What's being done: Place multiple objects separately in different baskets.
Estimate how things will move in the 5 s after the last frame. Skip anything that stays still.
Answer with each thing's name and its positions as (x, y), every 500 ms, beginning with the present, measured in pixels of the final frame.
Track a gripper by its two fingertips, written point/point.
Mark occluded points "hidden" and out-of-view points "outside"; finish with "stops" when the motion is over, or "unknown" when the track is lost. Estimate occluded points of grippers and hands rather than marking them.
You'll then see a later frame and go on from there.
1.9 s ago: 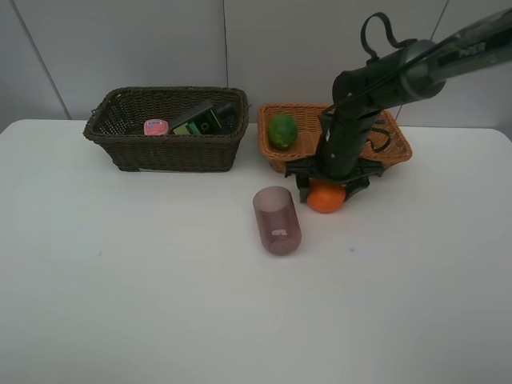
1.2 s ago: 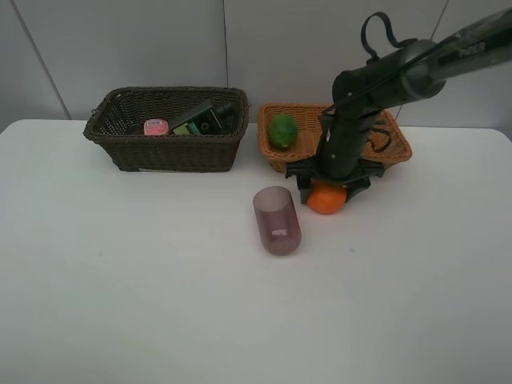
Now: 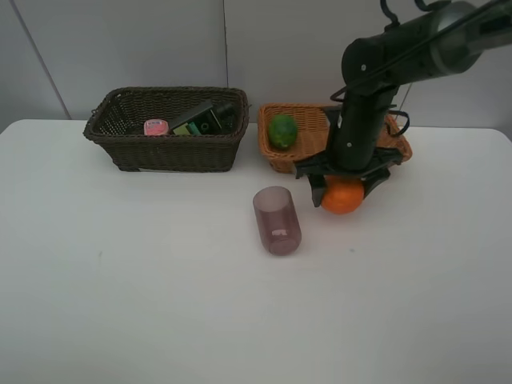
orange: (342, 194) (355, 188) (372, 139) (389, 106) (382, 121) (376, 141) (375, 145) stops
gripper: (317, 206)/(363, 198) (328, 200)/(378, 190) (345, 150)/(394, 141) (364, 115)/(411, 107) (359, 127)/(401, 119) (350, 129)/(395, 123) (353, 122)/(401, 115) (358, 114)/(410, 105) (348, 113)/(403, 102) (299, 129)/(359, 116) (251, 158)/(317, 147)

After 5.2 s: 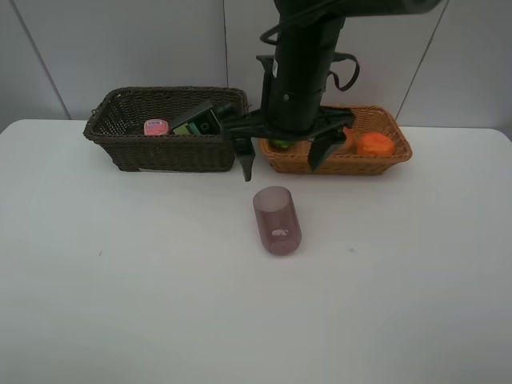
gripper: (247, 181)/(313, 170) (246, 199)/(310, 187) (241, 203)/(303, 193) (241, 207)/(302, 197) (245, 220)/(304, 207) (249, 222)/(307, 209) (249, 230)/(306, 217) (246, 237)/(302, 224) (249, 237)/(299, 224) stops

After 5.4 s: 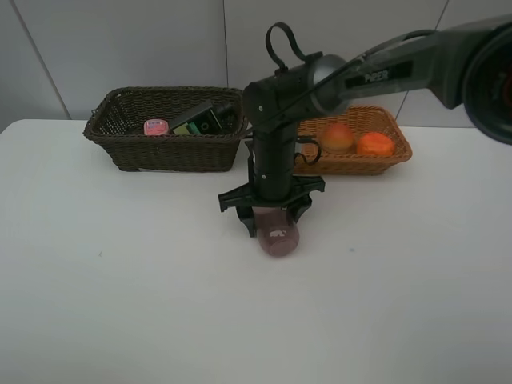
translucent purple cup: (274, 222) (279, 224) (279, 196) (274, 174) (243, 114) (212, 79) (186, 56) (182, 88) (191, 101) (195, 116) (197, 120)
gripper: (253, 237)/(294, 225) (257, 241)/(300, 226) (254, 211)/(302, 196) (248, 189)/(296, 172) (216, 120)/(264, 110) (188, 83)/(230, 76) (166, 61)/(198, 56) (166, 99)/(198, 94) (174, 103)/(206, 97) (173, 107)/(212, 101) (175, 95)/(215, 88)

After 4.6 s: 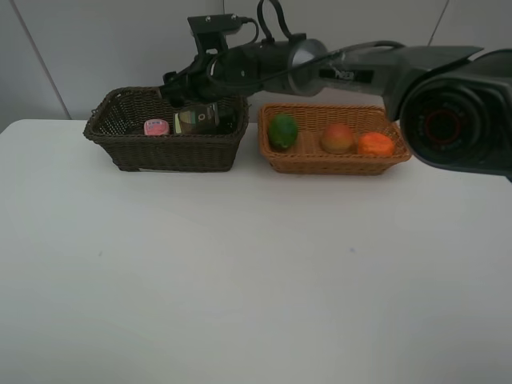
gripper: (173, 107)/(213, 102) (176, 90)/(217, 83) (183, 43)/(226, 34) outside outside outside outside outside outside outside outside

